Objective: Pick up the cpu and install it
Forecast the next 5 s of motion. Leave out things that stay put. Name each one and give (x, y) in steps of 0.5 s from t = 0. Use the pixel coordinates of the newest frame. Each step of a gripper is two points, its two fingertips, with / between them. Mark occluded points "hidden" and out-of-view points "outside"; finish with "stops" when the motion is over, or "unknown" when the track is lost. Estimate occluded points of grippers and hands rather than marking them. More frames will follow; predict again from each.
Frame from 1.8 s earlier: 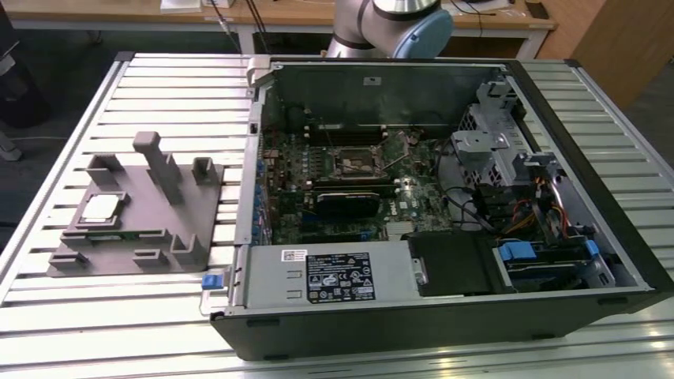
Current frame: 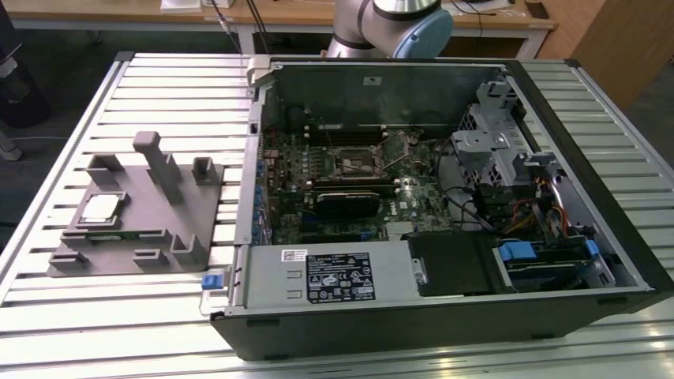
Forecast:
gripper: (40, 123)/outside (39, 126)/outside (44, 127)/outside (52, 132)/(7, 135) (55, 139)/(11, 141) (57, 142)/(7, 144) (60, 141)/(11, 143) (66, 148)/(18, 149) (70, 152)/(23, 154) (74, 157)/(28, 159) (78, 162)/(32, 163)

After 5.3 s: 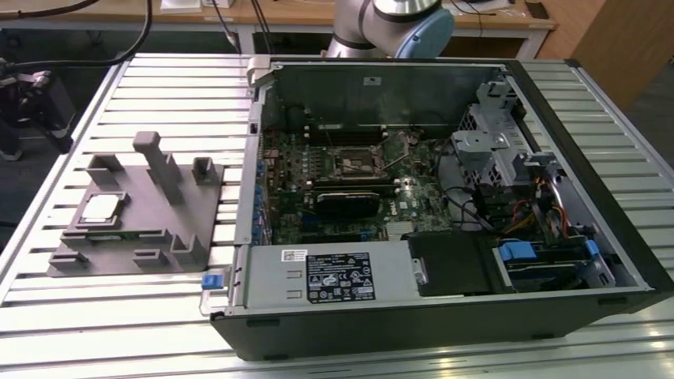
gripper: (80, 164)/(35, 166) (84, 169)/(39, 170) (87, 173)/(43, 175) (90, 177)/(47, 179) (94, 181)/(52, 183) (99, 184)/(57, 186) (103, 186)/(61, 187) (103, 189)/(57, 190) (106, 192)/(61, 192) (109, 196)/(66, 195) (112, 199)/(69, 199)

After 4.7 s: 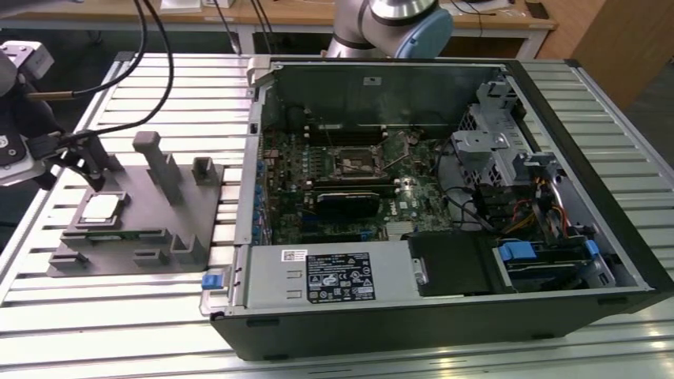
gripper: (110, 197)/(67, 196) (112, 201)/(70, 200) (115, 204)/(73, 204) (118, 207)/(77, 207) (119, 211)/(78, 211) (120, 213)/(80, 213) (123, 215)/(83, 215) (125, 216)/(85, 216) stops

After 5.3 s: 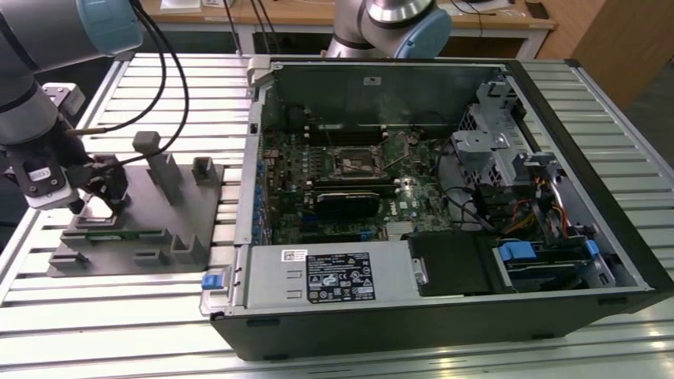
silver square CPU: (101, 207) (100, 207) (100, 207) (100, 207) (100, 207) (100, 207) (99, 206) (97, 204) (94, 201) (91, 198) (88, 195)
gripper: (127, 217)/(93, 217) (128, 217)/(94, 217) (129, 217)/(95, 217) (128, 216)/(94, 216) (128, 216)/(94, 216) (126, 217)/(98, 217) (125, 216)/(98, 216) (123, 214)/(95, 214) (121, 211)/(93, 211) (118, 208)/(90, 208) (117, 206)/(89, 206)

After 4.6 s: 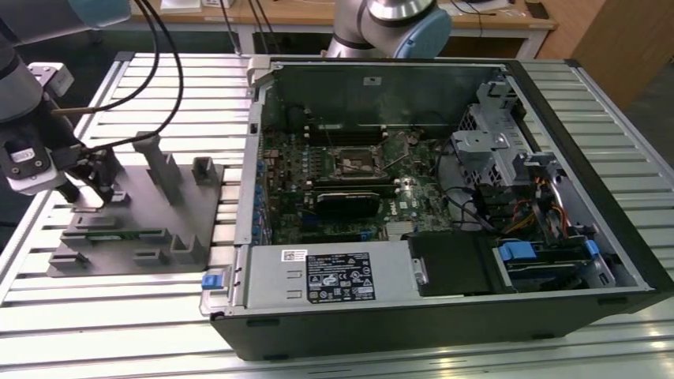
silver square CPU: (91, 197) (88, 194) (85, 191) (81, 187) (79, 184) (78, 182) (76, 181) (74, 179) (72, 176) (70, 174) (67, 171)
gripper: (118, 207)/(89, 207) (117, 205)/(88, 205) (114, 202)/(85, 202) (111, 198)/(82, 198) (109, 195)/(79, 195) (108, 193)/(78, 193) (107, 192)/(77, 192) (105, 190)/(75, 191) (103, 188)/(73, 188) (102, 186)/(71, 186) (100, 184)/(69, 184)

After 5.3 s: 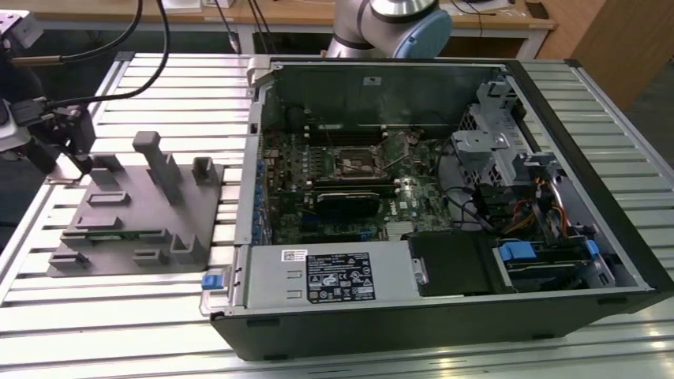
silver square CPU: (65, 169) (63, 167) (60, 164) (58, 162) (56, 159) (54, 157) (51, 154) (48, 151) (45, 147) (43, 144) (41, 142)
gripper: (98, 182)/(67, 182) (96, 179)/(64, 179) (94, 177)/(62, 177) (92, 174)/(60, 174) (91, 172)/(58, 172) (89, 170)/(57, 170) (88, 168)/(55, 168) (85, 165)/(52, 165) (83, 162)/(50, 162) (81, 159)/(47, 159) (79, 156)/(45, 156)

